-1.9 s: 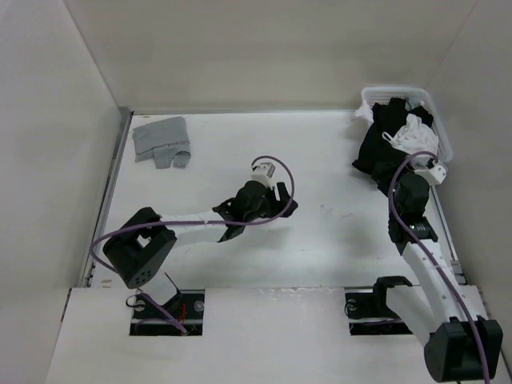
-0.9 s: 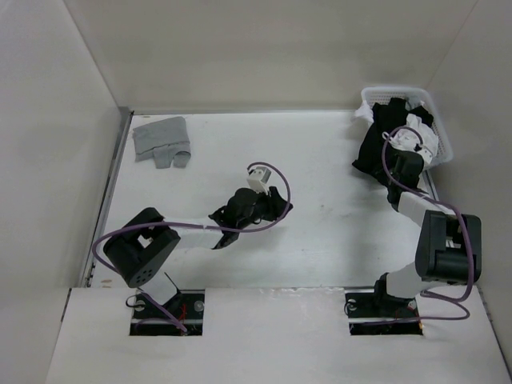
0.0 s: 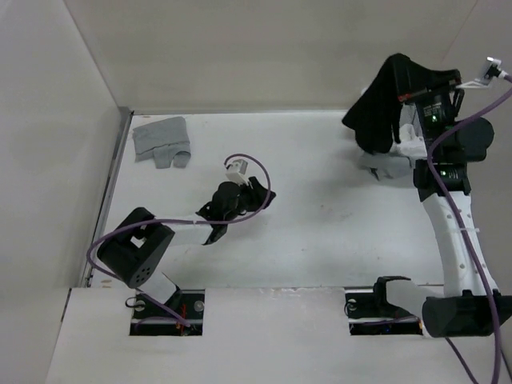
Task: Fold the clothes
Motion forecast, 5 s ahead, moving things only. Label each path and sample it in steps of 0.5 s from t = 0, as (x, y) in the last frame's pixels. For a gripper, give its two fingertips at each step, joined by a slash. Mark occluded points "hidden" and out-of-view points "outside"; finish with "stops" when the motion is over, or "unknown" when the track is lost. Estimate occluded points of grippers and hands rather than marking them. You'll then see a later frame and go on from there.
black tank top: (382, 104) (304, 153) (261, 169) (257, 182) (258, 202) stops
robot's left gripper: (267, 193)/(274, 193) (213, 172)/(219, 167) (190, 175)/(195, 168) (192, 175)/(197, 169) (213, 202)/(221, 196) (202, 190)/(209, 184) (207, 186)/(212, 182) (211, 182)/(212, 181) (200, 197)/(204, 195) (202, 191)/(211, 187) (209, 185)/(216, 183)
robot's right gripper: (395, 53)/(395, 53) (317, 59)/(317, 59) (254, 88)/(254, 88) (286, 156)/(286, 156) (302, 200)/(310, 204) (293, 208)/(301, 210) (294, 207)/(302, 210) (298, 198)/(307, 200) (299, 204)/(308, 206) (290, 210)/(299, 212) (287, 208)/(296, 209)

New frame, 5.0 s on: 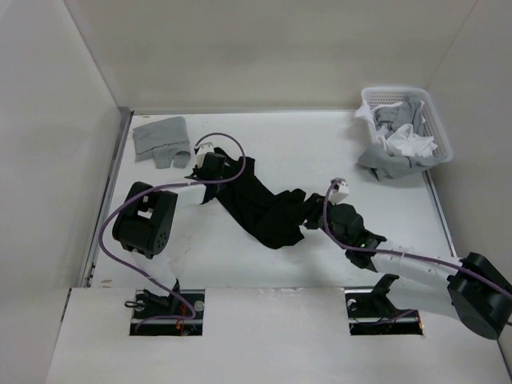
black tank top: (258, 202) (258, 209) (258, 212) (260, 211) (263, 208) (259, 198) (268, 193) stops
robot's left gripper: (210, 185)/(215, 184) (208, 189)/(210, 188) (202, 193)/(204, 192) (207, 180)/(209, 179) (210, 178)/(212, 177) (195, 138)/(197, 136) (193, 158)/(195, 157) (196, 190)/(198, 189) (203, 188)/(204, 186) stops
robot's right gripper: (287, 206)/(296, 207) (298, 210)/(301, 211) (291, 209)/(302, 212) (291, 192)/(293, 193) (288, 197)/(288, 197) (298, 179)/(298, 179) (308, 181)/(308, 181) (304, 170)/(305, 171) (306, 214)/(315, 216) (302, 211)/(309, 214) (303, 211)/(305, 213)

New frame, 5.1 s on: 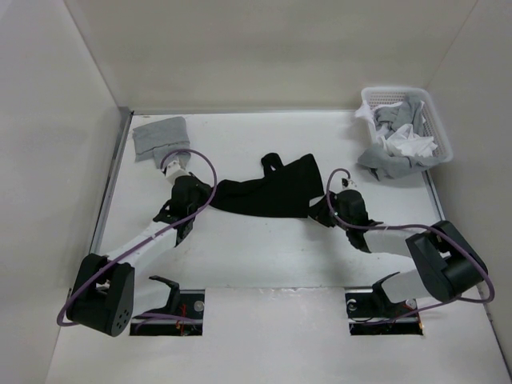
black tank top: (271, 192) (271, 192) (272, 190) (275, 179) (260, 179) (256, 144) (271, 97) (260, 160) (254, 201) (255, 181) (257, 165)
robot's left gripper: (207, 186)/(209, 185) (207, 185)/(209, 184) (207, 183)/(209, 182) (182, 137)/(184, 136) (148, 94)/(150, 93) (177, 67)/(179, 66) (145, 34)/(147, 32) (177, 183)/(179, 182) (187, 202)/(189, 201) (191, 116)/(192, 114) (200, 171)/(205, 167)
robot's right gripper: (306, 210)/(308, 211) (306, 212)/(309, 214) (305, 205)/(305, 205) (339, 156)/(339, 156) (365, 97)/(365, 97) (321, 51)/(321, 51) (359, 36)/(359, 36) (312, 218)/(312, 218) (303, 230)/(303, 230) (316, 128)/(316, 128) (307, 157)/(307, 157)

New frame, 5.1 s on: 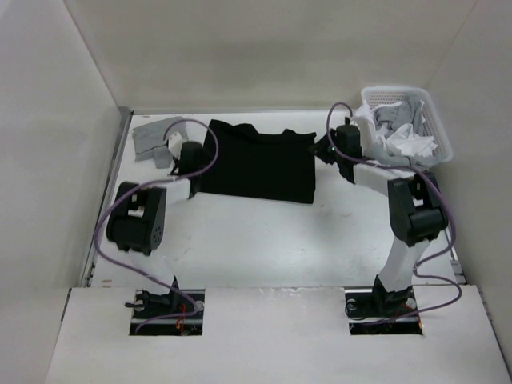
black tank top: (258, 163) (258, 163) (258, 163) (258, 163) (258, 163) (257, 163) (255, 198) (248, 230) (257, 209) (258, 207) (258, 216)
robot's left gripper: (200, 162)/(206, 157) (186, 186)/(191, 179) (190, 191)/(193, 186) (187, 193)/(191, 187) (191, 189)/(192, 187) (189, 181)/(190, 180) (164, 156)/(165, 155) (177, 160)/(178, 159) (191, 155)/(193, 154) (178, 187)/(178, 186) (183, 222)/(184, 219)
robot's right gripper: (310, 148)/(312, 150) (298, 190)/(302, 193) (305, 194)/(311, 199) (309, 198)/(315, 203) (309, 200)/(311, 202) (311, 195)/(311, 195) (341, 183)/(341, 183) (324, 176)/(324, 176) (318, 156)/(318, 156) (329, 197)/(329, 197) (327, 231)/(327, 231)

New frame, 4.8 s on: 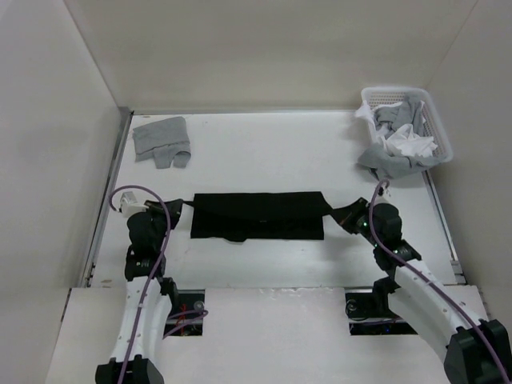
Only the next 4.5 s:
black tank top: (258, 215) (260, 218) (260, 218) (280, 215) (278, 216) (272, 216) (270, 216) (269, 217) (266, 220) (264, 222)
robot's left gripper: (180, 201)/(180, 199) (178, 220)/(181, 216) (214, 206)/(218, 203) (231, 202)/(236, 200) (230, 191)/(235, 188) (211, 188)/(216, 184) (258, 194)/(262, 192) (257, 217)/(260, 216) (247, 223)/(252, 221) (201, 199)/(213, 192)
robot's right gripper: (329, 211)/(329, 211) (327, 228)/(333, 235) (319, 224)/(321, 225) (340, 203)/(340, 203) (295, 198)/(295, 198) (239, 216)/(248, 214) (286, 205)/(286, 205) (285, 200)/(285, 200) (283, 193)/(283, 193) (301, 170)/(310, 174)

